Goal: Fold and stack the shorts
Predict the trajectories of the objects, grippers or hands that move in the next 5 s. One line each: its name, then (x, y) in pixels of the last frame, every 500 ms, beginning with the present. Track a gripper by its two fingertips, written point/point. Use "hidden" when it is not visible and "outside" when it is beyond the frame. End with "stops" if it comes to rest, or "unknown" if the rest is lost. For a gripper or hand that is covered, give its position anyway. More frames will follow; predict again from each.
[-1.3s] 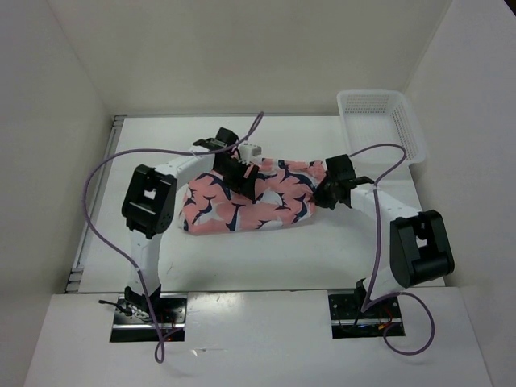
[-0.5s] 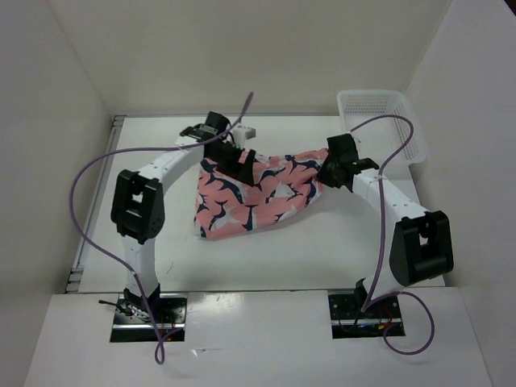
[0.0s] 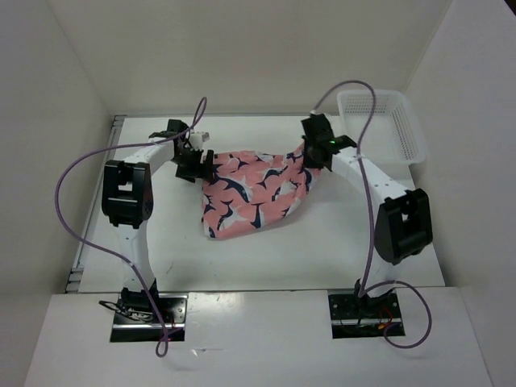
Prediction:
pink shark-print shorts: (252, 191) (237, 194) (230, 201) (228, 204) (228, 205) (228, 205) (223, 197) (219, 194) (218, 193) (225, 193) (232, 193)
robot's left gripper: (196, 181)/(213, 182) (205, 182)/(210, 182) (207, 183)/(211, 182) (200, 180)/(212, 178) (181, 157)/(197, 155) (209, 178)/(221, 178) (208, 171)/(208, 171) (205, 164)/(205, 164) (205, 166)/(205, 166) (203, 154)/(203, 154) (204, 165)/(204, 165)
robot's right gripper: (310, 164)/(310, 164) (221, 191)/(221, 191) (205, 203)/(205, 203) (191, 216)/(204, 199) (215, 165)/(234, 155) (250, 241)/(272, 234) (245, 245)/(260, 237) (244, 233)/(260, 227) (236, 229)/(253, 223) (251, 225)/(251, 225) (265, 219)/(277, 217)

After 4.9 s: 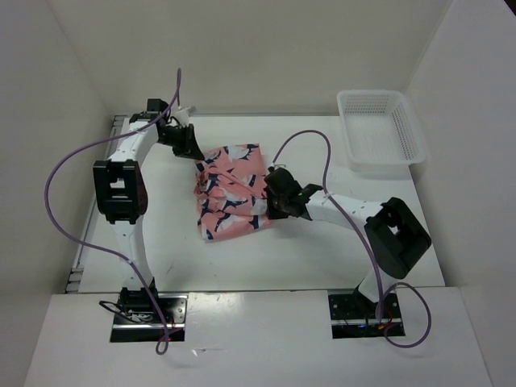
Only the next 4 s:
robot's left gripper: (204, 159)/(204, 159) (197, 173)/(208, 171) (202, 186)/(214, 186) (197, 204)/(208, 204) (197, 204)/(208, 204) (197, 202)/(212, 202) (165, 146)/(184, 147) (95, 167)/(119, 159) (80, 168)/(107, 160)
robot's right gripper: (268, 215)/(270, 215) (262, 211)/(280, 206) (263, 206)/(278, 207) (256, 216)/(270, 217) (259, 220)/(260, 220) (260, 223)/(276, 224) (288, 168)/(312, 172) (313, 174)/(339, 178) (314, 174)/(339, 178)

